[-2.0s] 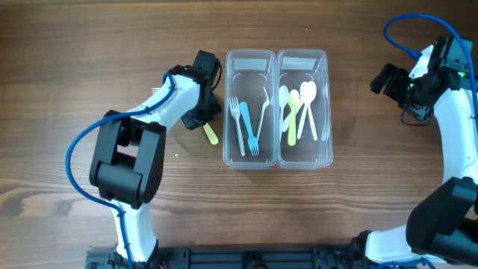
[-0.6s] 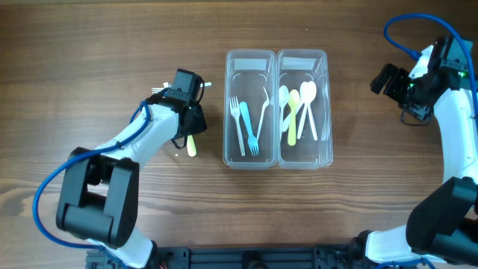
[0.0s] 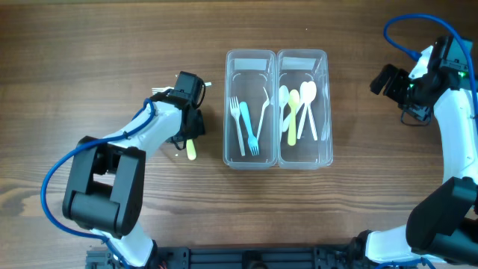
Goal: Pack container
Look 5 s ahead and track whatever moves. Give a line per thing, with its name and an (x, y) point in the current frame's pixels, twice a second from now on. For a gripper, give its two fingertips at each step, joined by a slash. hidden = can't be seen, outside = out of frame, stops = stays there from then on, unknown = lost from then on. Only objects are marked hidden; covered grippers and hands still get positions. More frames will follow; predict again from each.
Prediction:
yellow plastic fork: (187, 132) (217, 102) (230, 120) (240, 134) stops
robot's left gripper: (186, 132)/(189, 132) (215, 101)/(216, 101) (242, 100)/(262, 105) (164, 68)/(191, 67) (168, 66)/(182, 82) (169, 75)/(184, 97) (165, 70)/(192, 89) (168, 63)/(186, 86) (179, 73)/(189, 94) (178, 80)/(186, 101) (179, 93)/(182, 102)

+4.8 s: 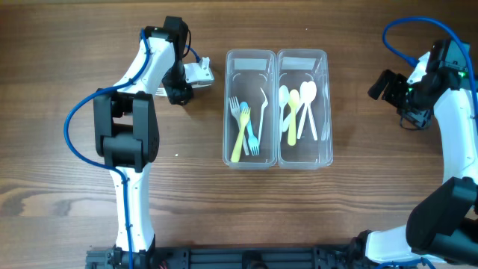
white plastic fork: (181, 89) (185, 99) (208, 105) (231, 111) (254, 117) (245, 120) stops
robot's left gripper: (178, 86)/(184, 103) (183, 100)/(183, 101) (190, 90)/(190, 90) (238, 87)/(238, 87) (251, 97)/(261, 97) (244, 92)/(250, 92) (140, 74)/(163, 65) (97, 75)/(124, 69) (69, 115)/(123, 103) stops
robot's right gripper: (370, 92)/(401, 111) (370, 92)/(401, 111) (371, 88)/(402, 108) (372, 88)/(402, 108) (372, 88)/(402, 108) (372, 88)/(402, 108) (373, 78)/(405, 94) (403, 63)/(456, 65) (392, 83)/(445, 79) (381, 73)/(424, 75) (399, 67)/(455, 61)

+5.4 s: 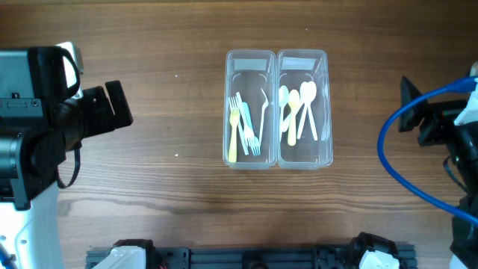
robot's right gripper: (403, 79)/(465, 70) (394, 77)/(449, 70) (390, 109)/(456, 87) (369, 128)/(427, 100) (367, 127)/(427, 95) (343, 139)/(392, 106) (327, 142)/(367, 125) (323, 152)/(361, 139) (327, 150)/(365, 140) stops

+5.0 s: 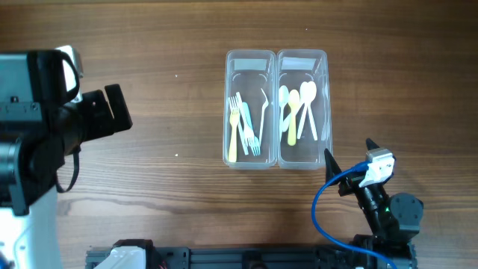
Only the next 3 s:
robot's left gripper: (67, 119)/(122, 107) (64, 89)/(117, 77) (104, 137)/(146, 129) (118, 158)/(156, 151) stops

